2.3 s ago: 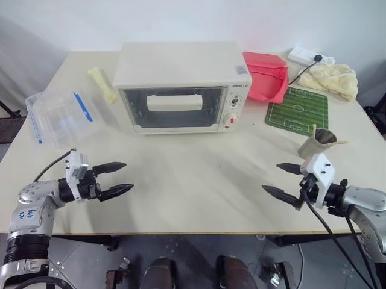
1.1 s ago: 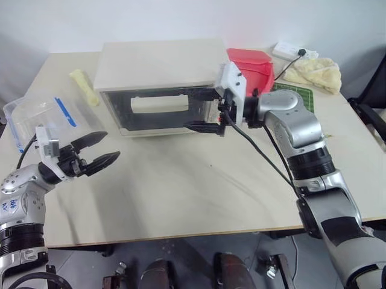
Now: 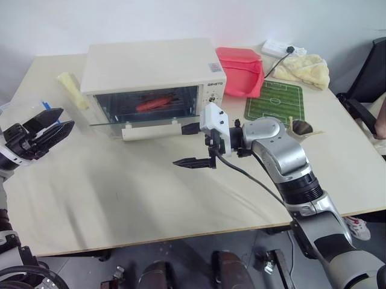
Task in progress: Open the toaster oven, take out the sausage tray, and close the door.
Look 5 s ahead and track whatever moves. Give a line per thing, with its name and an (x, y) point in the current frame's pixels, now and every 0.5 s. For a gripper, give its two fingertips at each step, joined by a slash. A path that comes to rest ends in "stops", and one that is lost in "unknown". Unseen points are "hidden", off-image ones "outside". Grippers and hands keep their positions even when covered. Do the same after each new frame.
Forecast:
glass oven door with white handle: (148, 126) (149, 130) (160, 142) (166, 152) (166, 156) (163, 158) (161, 159) (158, 161) (155, 162) stops
metal baking tray: (150, 101) (150, 102) (159, 100) (164, 100) (163, 100) (159, 100) (155, 101) (151, 103) (149, 105) (148, 108) (148, 112)
red sausage: (154, 104) (154, 105) (163, 104) (167, 104) (166, 104) (162, 104) (159, 105) (155, 107) (152, 109) (151, 112) (152, 117)
left gripper: (63, 109)/(75, 122) (94, 116)/(96, 119) (119, 133)/(120, 135) (133, 153)/(134, 155) (134, 158)/(137, 161) (123, 148)/(131, 155) (112, 138)/(124, 149) (112, 135)/(125, 148) (120, 124)/(132, 137) (124, 109)/(134, 121) (124, 101)/(134, 112)
right gripper: (179, 131)/(173, 163) (177, 137)/(169, 170) (204, 163)/(202, 192) (218, 150)/(214, 180) (204, 131)/(197, 158) (191, 122)/(187, 141) (178, 113)/(177, 123) (173, 112)/(173, 117) (171, 115)/(171, 118) (169, 118)/(169, 121) (169, 122)/(169, 125)

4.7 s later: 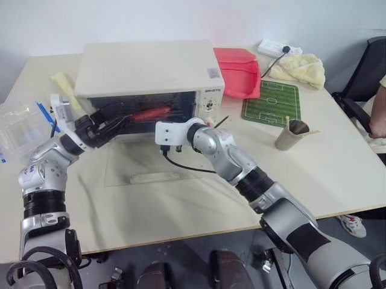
glass oven door with white handle: (154, 162) (154, 159) (155, 158) (156, 157) (156, 156) (162, 155) (166, 154) stops
metal baking tray: (148, 109) (149, 113) (150, 121) (153, 131) (155, 142) (163, 141) (157, 145) (159, 153) (160, 157) stops
red sausage: (151, 113) (153, 120) (153, 129) (157, 140) (159, 151) (167, 151) (164, 157) (166, 162) (171, 166) (178, 166) (185, 165)
left gripper: (123, 103)/(133, 115) (124, 99)/(134, 111) (125, 99)/(134, 111) (123, 100)/(133, 111) (114, 106)/(123, 115) (105, 135)/(112, 136) (125, 149)/(123, 153) (134, 152)/(132, 158) (138, 158)/(136, 161) (140, 159)/(138, 162) (142, 160)/(140, 164)
right gripper: (169, 119)/(169, 122) (168, 124)/(168, 127) (169, 135)/(169, 138) (173, 144)/(174, 148) (175, 155)/(177, 158) (185, 154)/(187, 158) (183, 158)/(185, 161) (185, 164)/(187, 167) (193, 164)/(194, 172) (212, 151)/(209, 169) (231, 139)/(223, 166)

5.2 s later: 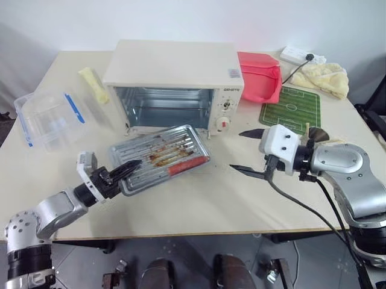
glass oven door with white handle: (166, 154) (166, 154) (166, 154) (166, 153) (165, 152) (164, 141) (162, 117) (167, 108) (169, 107) (173, 107) (175, 107)
metal baking tray: (160, 159) (135, 165) (108, 175) (85, 183) (63, 190) (54, 197) (82, 183) (123, 173) (167, 170) (187, 169) (195, 170)
red sausage: (188, 165) (166, 161) (143, 165) (123, 168) (103, 171) (94, 175) (121, 167) (161, 170) (198, 182) (215, 186) (221, 188)
left gripper: (142, 161)/(141, 164) (120, 171)/(119, 175) (96, 184)/(96, 189) (75, 195)/(76, 200) (54, 206)/(55, 210) (46, 214)/(47, 219) (71, 195)/(73, 200) (108, 178)/(107, 183) (148, 168)/(145, 172) (168, 165)/(165, 168) (178, 165)/(175, 169)
right gripper: (238, 134)/(229, 165) (240, 157)/(236, 169) (216, 166)/(216, 168) (207, 166)/(207, 168) (201, 165)/(202, 167) (199, 153)/(199, 155) (194, 119)/(194, 122) (194, 101)/(195, 103) (223, 139)/(224, 142) (246, 153)/(246, 155) (262, 152)/(257, 163)

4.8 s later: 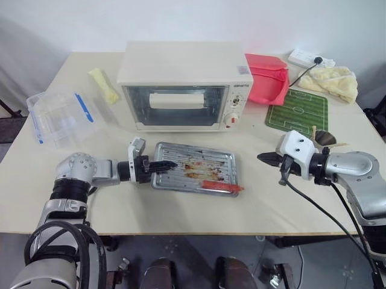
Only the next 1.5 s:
left gripper: (178, 164)/(174, 167) (177, 165)/(175, 173) (176, 157)/(169, 161) (132, 151)/(138, 165)
right gripper: (257, 156)/(258, 158) (268, 146)/(256, 171) (268, 142)/(257, 167) (272, 152)/(264, 178)

